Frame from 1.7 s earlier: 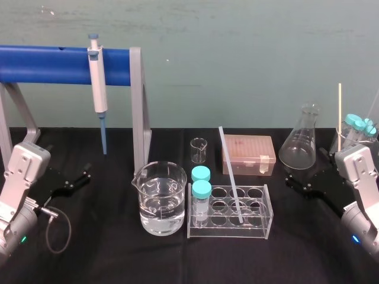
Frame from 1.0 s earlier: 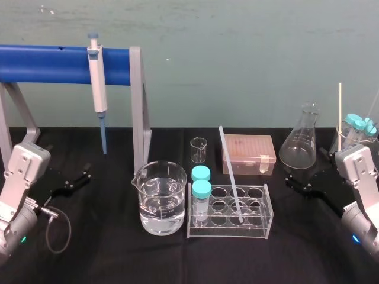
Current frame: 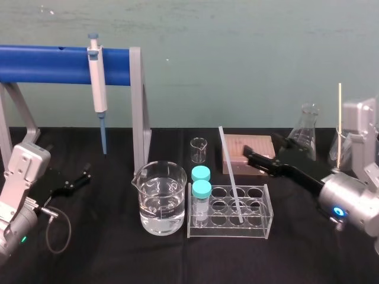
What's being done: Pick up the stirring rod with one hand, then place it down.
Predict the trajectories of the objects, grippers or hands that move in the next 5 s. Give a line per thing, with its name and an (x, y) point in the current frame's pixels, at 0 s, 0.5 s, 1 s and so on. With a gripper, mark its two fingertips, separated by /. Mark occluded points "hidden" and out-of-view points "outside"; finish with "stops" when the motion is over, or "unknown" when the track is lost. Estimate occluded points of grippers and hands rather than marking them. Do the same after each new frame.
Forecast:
translucent white stirring rod: (231, 175) (231, 175) (231, 175) (231, 174) (231, 174) (230, 172) (229, 160) (237, 135) (254, 110) (261, 101) (261, 103)
robot's right gripper: (242, 148)/(270, 138) (207, 148)/(234, 137) (199, 151)/(226, 141) (202, 149)/(223, 141) (209, 147)/(217, 144) (213, 146)/(215, 145) (211, 134)/(213, 133) (224, 93)/(227, 91) (247, 66)/(250, 64) (249, 70)/(252, 68) (249, 70)/(252, 69)

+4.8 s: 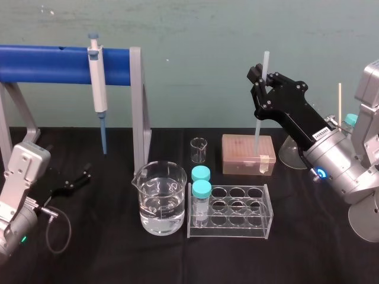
translucent white stirring rod: (261, 102) (262, 104) (262, 105) (262, 106) (262, 107) (262, 109) (260, 113) (255, 131) (247, 150) (242, 147) (242, 151)
robot's right gripper: (249, 70)/(252, 68) (249, 70)/(253, 69) (250, 72)/(253, 71) (249, 73)/(253, 72) (249, 75)/(253, 73) (249, 76)/(252, 74) (247, 78)/(251, 76) (240, 102)/(242, 101) (234, 123)/(236, 122) (229, 116)/(231, 114) (230, 122)/(233, 120)

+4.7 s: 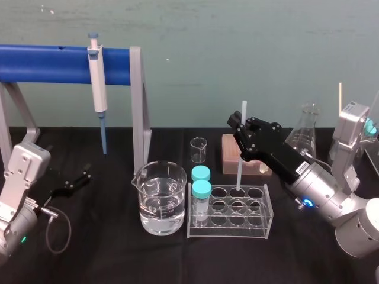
translucent white stirring rod: (241, 146) (243, 154) (243, 159) (241, 161) (239, 162) (237, 166) (235, 169) (231, 170) (228, 174) stops
robot's right gripper: (228, 117)/(231, 115) (231, 125)/(234, 123) (230, 133)/(233, 131) (229, 132)/(232, 131) (224, 136)/(226, 134) (223, 141)/(225, 140) (221, 142)/(226, 139) (214, 144)/(231, 134) (210, 148)/(236, 132) (220, 135)/(247, 121) (274, 133)/(306, 130)

